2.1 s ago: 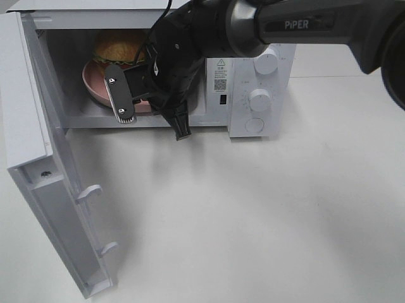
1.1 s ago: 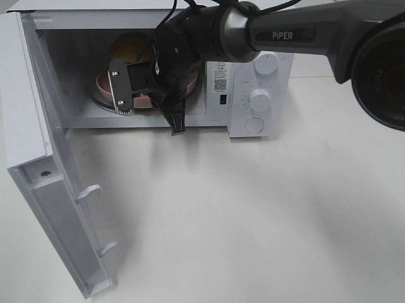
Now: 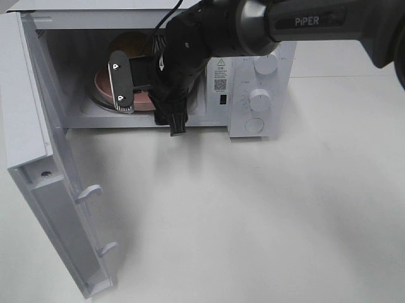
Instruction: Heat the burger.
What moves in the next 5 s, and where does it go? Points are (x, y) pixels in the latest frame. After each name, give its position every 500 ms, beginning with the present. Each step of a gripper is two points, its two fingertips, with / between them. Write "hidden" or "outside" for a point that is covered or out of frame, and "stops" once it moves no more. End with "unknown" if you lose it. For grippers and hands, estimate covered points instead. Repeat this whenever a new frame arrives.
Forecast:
right gripper: (156, 77)/(159, 119) (162, 81)/(166, 124) (185, 100)/(188, 144) (215, 117)/(210, 159) (267, 127)/(241, 163) (329, 128)/(297, 164) (367, 129)/(330, 165) outside outside outside outside

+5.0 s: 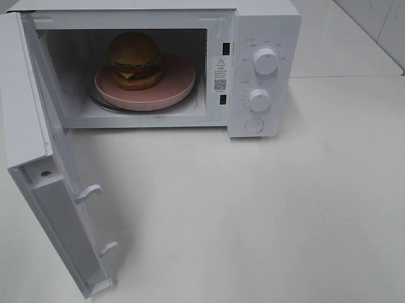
white microwave door: (48, 149) (48, 149) (48, 149) (48, 149) (48, 149) (48, 149) (48, 149) (48, 149) (48, 149) (54, 145) (83, 123)

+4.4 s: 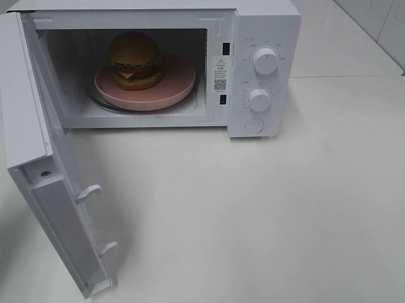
white microwave door: (48, 149) (77, 128) (107, 106) (125, 88) (127, 79) stops
left gripper: outside outside outside (125, 69)/(130, 71) (153, 49)/(158, 51) (174, 52)/(179, 54) (179, 80)/(184, 83) (157, 137)/(164, 141) (90, 155)/(100, 160) outside outside

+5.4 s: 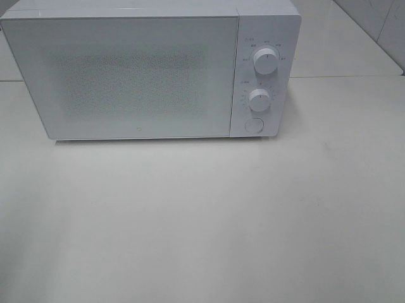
right gripper: outside outside outside outside outside outside outside outside (339, 93)/(394, 93) (296, 126)/(352, 126) (267, 123)/(323, 123)

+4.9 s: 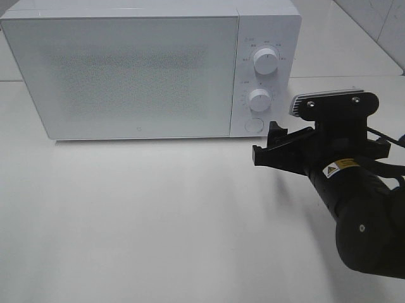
right gripper: (273, 125)/(329, 124) (244, 117)/(299, 116) (239, 107)/(290, 105) (235, 97)/(284, 96) (236, 97)/(283, 96) (236, 98)/(283, 97) (241, 98)/(278, 97) (247, 98)/(271, 98) (248, 96)/(271, 100) (251, 93)/(268, 105) (255, 91)/(264, 109)

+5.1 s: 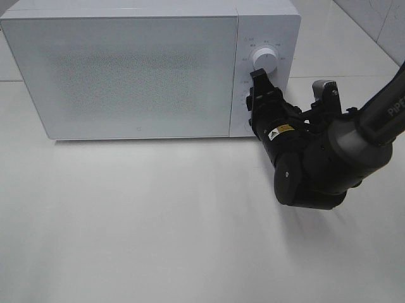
right gripper: (256, 90)/(263, 110) (261, 90)/(257, 110) (263, 90)/(254, 110) (263, 90)/(254, 111) (265, 89)/(255, 115) (271, 89)/(266, 128) (265, 94)/(273, 129) (249, 147)/(256, 152) (257, 182)/(263, 177) outside outside

